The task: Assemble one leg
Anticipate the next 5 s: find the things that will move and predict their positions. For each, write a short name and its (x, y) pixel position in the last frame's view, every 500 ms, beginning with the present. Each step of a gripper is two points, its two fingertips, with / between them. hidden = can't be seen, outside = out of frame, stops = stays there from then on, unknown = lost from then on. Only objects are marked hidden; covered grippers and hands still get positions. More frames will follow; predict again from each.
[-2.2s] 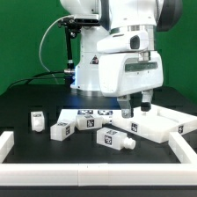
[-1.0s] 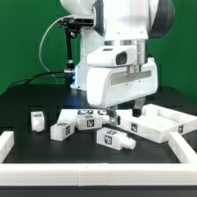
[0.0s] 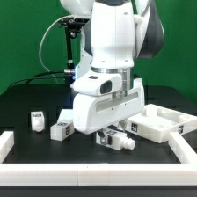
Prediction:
white square tabletop: (156, 123) (156, 123) (156, 123) (156, 123) (156, 123) (156, 123) (156, 123) (156, 123) (155, 123) (154, 124) (154, 118)
white table leg: (115, 139) (93, 141) (71, 143) (58, 144) stops
gripper: (106, 143)/(117, 138) (77, 140)/(86, 136) (51, 147)/(60, 142) (49, 147)/(64, 140) (85, 122)/(105, 116) (95, 124)/(115, 118) (119, 117)/(138, 110) (129, 124)/(147, 117) (125, 135)/(143, 128) (133, 132)/(135, 131) (132, 126)/(134, 125)

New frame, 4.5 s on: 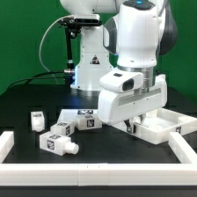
white square tabletop: (154, 124) (154, 118) (155, 112) (154, 107) (143, 105) (133, 106) (129, 113) (127, 125) (126, 138) (129, 143) (138, 150)
white table leg: (63, 130) (62, 129) (60, 129) (59, 129) (59, 129) (59, 129) (59, 129) (59, 129) (59, 129) (59, 129) hidden
white table leg: (92, 122) (89, 122) (86, 122) (84, 123) (84, 123) (84, 123) (84, 123) (84, 123) (84, 123) (84, 123) hidden
gripper: (133, 132)/(135, 131) (132, 126)/(134, 125) (130, 119)/(132, 118) (117, 108)/(119, 108) (115, 109)/(117, 109) (91, 110)/(93, 110) (88, 113)/(90, 113) (84, 128)/(86, 128) (84, 134)/(86, 134) (87, 144)/(90, 144) (93, 155)/(95, 155)

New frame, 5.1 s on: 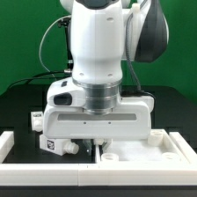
white table leg: hidden hidden (59, 129) (59, 129) (59, 129) (59, 129) (59, 129) (59, 129) (59, 129) hidden (60, 121)
gripper: (95, 155)/(97, 155) (96, 155)/(102, 155) (83, 125)/(114, 124) (74, 121)/(106, 120) (54, 111)/(85, 111) (48, 109)/(77, 108) (41, 117)/(70, 116) (41, 120)/(70, 120) (42, 124)/(71, 123) (46, 130)/(72, 130) (53, 127)/(66, 127)

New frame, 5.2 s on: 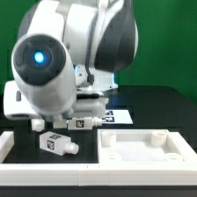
white table leg: (60, 121) (61, 114) (82, 106) (102, 102) (139, 95) (156, 103) (170, 110) (179, 121) (180, 131) (177, 137) (177, 139)
gripper: (53, 117)/(65, 116) (55, 107)/(68, 107) (86, 91)/(101, 91) (101, 94)/(116, 95) (129, 82)/(144, 81) (157, 89)/(173, 89) (161, 95)/(177, 94) (171, 106)/(186, 105) (173, 117)/(188, 116) (169, 124)/(184, 123) (169, 125)/(184, 124)

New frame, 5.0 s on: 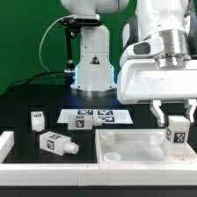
gripper: (169, 125)/(184, 124) (157, 122)/(191, 121) (162, 124)/outside (159, 130)/(188, 129) (166, 129)/(182, 130) (167, 129)/(181, 132) (167, 128)/(177, 133) (159, 126)/(194, 132) (166, 129)/outside (174, 129)/(195, 128) (171, 130)/(188, 132)

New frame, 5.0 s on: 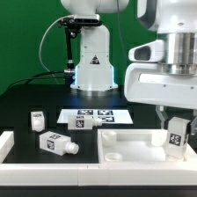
gripper: (171, 130)/(188, 132) (170, 130)/(180, 134) (167, 128)/(195, 134) (160, 130)/outside (163, 132)/(193, 131) (170, 131)/(186, 133) (171, 129)/(180, 134) (167, 128)/(183, 133) (161, 128)/outside (163, 129)/(195, 131) (171, 130)/(187, 132)

